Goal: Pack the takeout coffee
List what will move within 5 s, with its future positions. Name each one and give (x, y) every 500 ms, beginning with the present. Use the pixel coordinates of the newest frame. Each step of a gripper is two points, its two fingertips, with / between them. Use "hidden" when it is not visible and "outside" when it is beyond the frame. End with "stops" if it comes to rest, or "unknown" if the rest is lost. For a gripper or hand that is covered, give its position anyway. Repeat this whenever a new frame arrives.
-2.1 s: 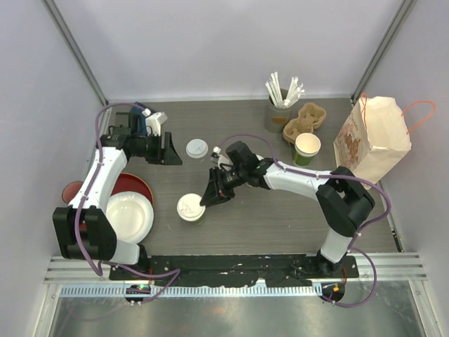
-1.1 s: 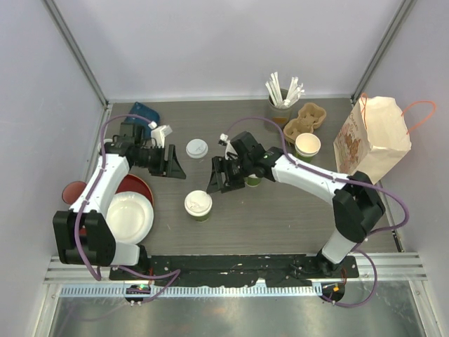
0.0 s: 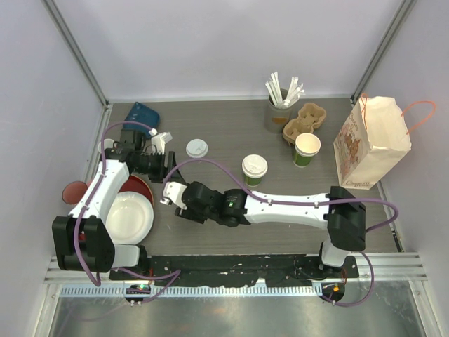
green coffee cup with white lid: hidden hidden (201, 197) (201, 197) (204, 197) (211, 195) (213, 194) (213, 194) (215, 193) stops
robot's left gripper: (176, 182)/(185, 183) (177, 182)/(185, 182) (178, 182)/(184, 182) (182, 189)/(186, 188) (189, 192)/(192, 191) (199, 180)/(203, 179) (191, 186)/(196, 185) (196, 191)/(200, 190) (201, 192)/(203, 191) (204, 192)/(205, 192) (205, 193)/(206, 192)
robot's right gripper: (192, 211)/(197, 197) (191, 210)/(197, 195) (191, 196)/(198, 182) (197, 180)/(208, 168) (203, 188)/(215, 178) (208, 187)/(221, 177) (211, 182)/(225, 171) (211, 183)/(224, 173) (212, 184)/(224, 176) (215, 186)/(226, 180) (216, 186)/(227, 180)

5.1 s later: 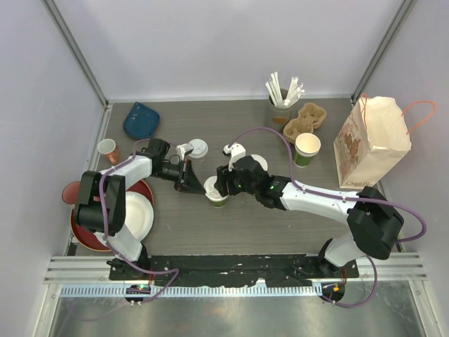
robot's left gripper: (205, 192)/(205, 192) (201, 184)/(203, 183) (204, 192)/(206, 191) (199, 177)/(203, 177) (194, 171)/(202, 171) (188, 164)/(198, 167) (186, 164)/(197, 167) (192, 171)/(202, 178) (209, 174)/(218, 198) (213, 173)/(223, 197) (217, 177)/(226, 200)
robot's right gripper: (216, 186)/(227, 180) (216, 186)/(227, 181) (217, 186)/(228, 181) (218, 185)/(231, 177) (217, 172)/(233, 160) (265, 143)/(289, 136) (344, 112)/(375, 115) (359, 131)/(366, 131) (357, 131)/(360, 131) (355, 131)/(358, 131) (353, 131)/(356, 131)

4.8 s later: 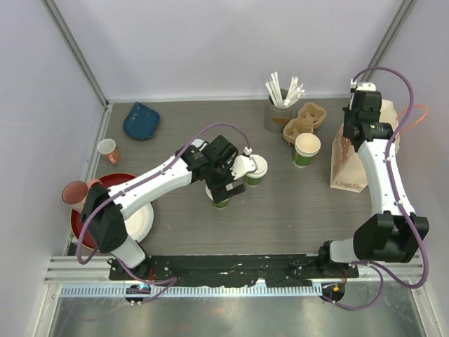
green coffee cup with white lid: (219, 192) (219, 188) (220, 178) (222, 150) (224, 146) stops
paper bag with orange handles: (363, 146) (362, 147) (361, 147) (361, 147) (361, 147) (362, 146) (394, 98) (352, 49) (267, 72) (197, 122) (184, 178)
robot's left gripper: (217, 175)/(225, 199) (219, 178)/(227, 198) (220, 170)/(227, 188) (219, 137)/(229, 152) (221, 132)/(233, 148) (221, 127)/(234, 144) (214, 123)/(229, 141) (163, 115)/(185, 129) (91, 115)/(123, 120) (88, 123)/(120, 125) (90, 129)/(122, 130)
robot's right gripper: (354, 131)/(356, 131) (353, 131)/(355, 131) (352, 130)/(355, 130) (352, 130)/(354, 130) (352, 130)/(354, 130) (356, 129)/(356, 129) (388, 100)/(388, 100) (374, 54)/(374, 54) (323, 78)/(323, 78) (213, 108)/(213, 108) (193, 177)/(193, 176)

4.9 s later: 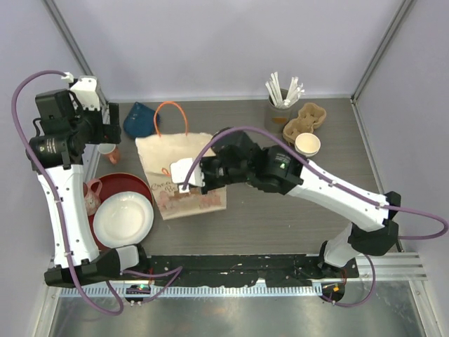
paper bag with orange handles: (182, 176) (198, 194) (190, 191) (196, 192) stops
robot's left gripper: (88, 128)/(120, 129) (110, 144)/(137, 147) (112, 144)/(139, 148) (129, 148)/(150, 156) (132, 148)/(153, 156) (129, 136)/(150, 143) (130, 137)/(150, 143) (127, 133)/(148, 139) stops
robot's right gripper: (193, 173)/(193, 173) (200, 191)/(200, 191) (192, 193)/(192, 193) (197, 201)/(197, 201) (192, 212)/(187, 186) (291, 81)/(314, 73) (307, 119)/(322, 115) (300, 123)/(311, 117) (301, 120)/(305, 118) (304, 118)/(306, 116) (307, 113)/(308, 112)

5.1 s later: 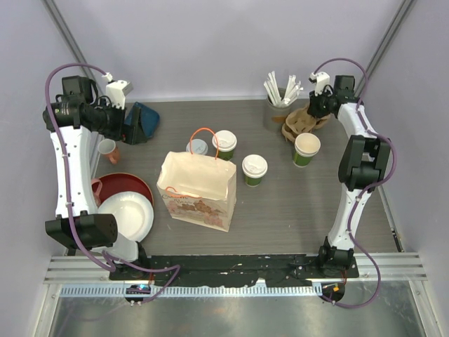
brown cardboard cup carrier: (307, 117) (315, 109) (326, 98) (322, 91) (319, 85) (278, 91) (203, 129) (193, 152) (198, 175) (201, 182) (204, 187)
robot's left gripper: (126, 133)/(147, 139) (126, 133)/(147, 139) (135, 121)/(152, 129) (173, 121)/(181, 144) (186, 144)/(188, 155) (178, 161)/(178, 161) (169, 172)/(169, 172) (172, 173)/(172, 173) (173, 174)/(173, 174) (176, 175)/(176, 175) (179, 175)/(179, 175)
robot's right gripper: (308, 112)/(310, 112) (314, 103)/(315, 102) (331, 92)/(332, 92) (354, 71)/(355, 71) (329, 77)/(331, 76) (288, 79)/(289, 79) (208, 117)/(209, 116) (197, 142)/(199, 141) (204, 169)/(205, 168) (209, 170)/(211, 169) (208, 187)/(209, 186)

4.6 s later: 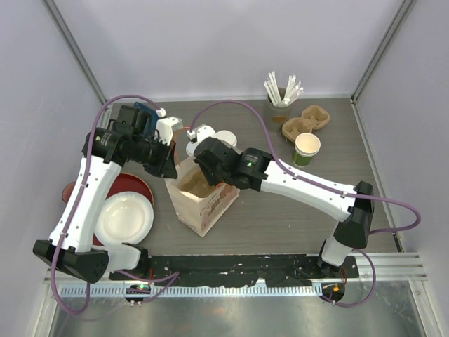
brown cardboard cup carrier: (202, 183) (204, 189) (206, 195) hidden hidden hidden hidden hidden hidden hidden hidden
robot's right gripper: (208, 174)/(209, 173) (211, 191)/(212, 190) (212, 197)/(213, 196) (216, 204)/(217, 203) (220, 207)/(221, 206) (217, 211)/(222, 207) (208, 214)/(225, 199) (200, 201)/(218, 184) (195, 188)/(214, 169) (190, 179)/(209, 159) (220, 134)/(247, 118)

